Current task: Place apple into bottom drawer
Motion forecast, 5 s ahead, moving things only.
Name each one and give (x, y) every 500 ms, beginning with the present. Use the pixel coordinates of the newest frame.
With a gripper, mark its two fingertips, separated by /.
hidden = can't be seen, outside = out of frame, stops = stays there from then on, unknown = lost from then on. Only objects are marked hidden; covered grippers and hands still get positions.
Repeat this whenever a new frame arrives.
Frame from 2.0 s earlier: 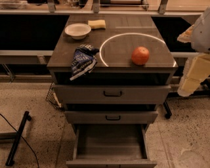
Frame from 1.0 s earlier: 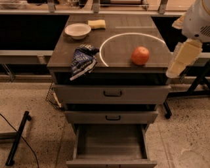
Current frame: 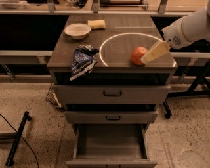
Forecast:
red apple: (140, 56) (140, 56) (140, 56) (140, 55) (139, 54) (146, 51) (158, 52) (156, 70) (154, 89) (152, 105) (150, 114)
robot gripper: (143, 60)/(163, 30) (136, 62)/(155, 36) (134, 62)/(150, 41) (134, 58)/(141, 47) (134, 57)/(138, 47) (142, 54)/(145, 42) (156, 55)/(157, 41) (154, 74)/(155, 60) (152, 93)/(154, 79) (150, 109)/(152, 95) (148, 117)/(150, 104)

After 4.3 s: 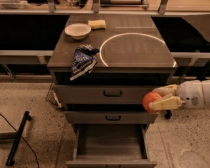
red apple: (153, 102) (150, 111) (148, 119) (145, 126) (138, 129) (133, 132) (131, 134) (129, 136) (128, 139) (126, 140) (124, 141)
robot gripper: (151, 106)/(153, 92) (149, 114)/(151, 101) (147, 123)/(149, 110) (143, 129)/(146, 117) (137, 131)/(139, 120) (132, 134)/(134, 124) (129, 137)/(131, 127) (128, 139)/(130, 129) (126, 142)/(129, 132) (124, 143)/(127, 134) (123, 144)/(126, 135)

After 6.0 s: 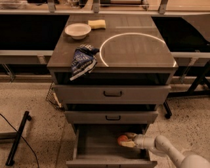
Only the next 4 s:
robot gripper: (122, 143)/(125, 134) (123, 144)/(127, 135) (123, 145)/(130, 135) (123, 148)/(133, 133) (123, 146)/(131, 134) (127, 142)/(137, 129) (135, 140)/(145, 128) (145, 140)/(156, 128) (158, 141)/(171, 128)

